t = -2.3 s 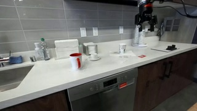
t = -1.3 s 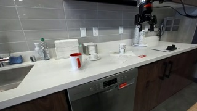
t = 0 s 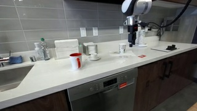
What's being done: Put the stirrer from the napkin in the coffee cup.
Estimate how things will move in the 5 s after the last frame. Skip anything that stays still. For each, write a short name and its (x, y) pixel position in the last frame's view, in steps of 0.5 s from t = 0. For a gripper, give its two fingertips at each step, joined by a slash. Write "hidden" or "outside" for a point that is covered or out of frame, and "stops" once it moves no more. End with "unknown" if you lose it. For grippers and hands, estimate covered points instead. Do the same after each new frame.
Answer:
gripper: (133, 45)/(131, 47) (133, 48)/(130, 50) (132, 48)/(130, 50) (132, 47)/(129, 50) (132, 49)/(129, 51) (131, 51)/(128, 53) (130, 52)/(127, 54) (129, 53)/(126, 55) (127, 54)/(125, 55) stops

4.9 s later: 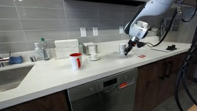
thin coffee stirrer: (124, 55) (124, 55) (123, 52) (122, 47) (125, 43) (126, 41) (125, 41) (124, 41) (123, 43) stops
gripper: (126, 55)/(125, 55) (126, 55)/(125, 55) (124, 52)/(124, 52) (123, 46)/(123, 46) (127, 42)/(127, 42) (127, 41)/(127, 41) (127, 40)/(127, 40) (125, 41)/(124, 41) (124, 43)/(124, 43) stops

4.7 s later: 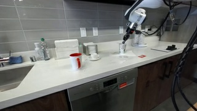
gripper: (123, 43)/(123, 43) (123, 44)/(123, 44) (123, 43)/(122, 43) (125, 40)/(122, 41) (127, 37)/(123, 37) (126, 35)/(122, 35) (127, 35)/(123, 35) (126, 35)/(121, 35) (127, 36)/(121, 36) (129, 37)/(122, 38) (129, 37)/(122, 38)

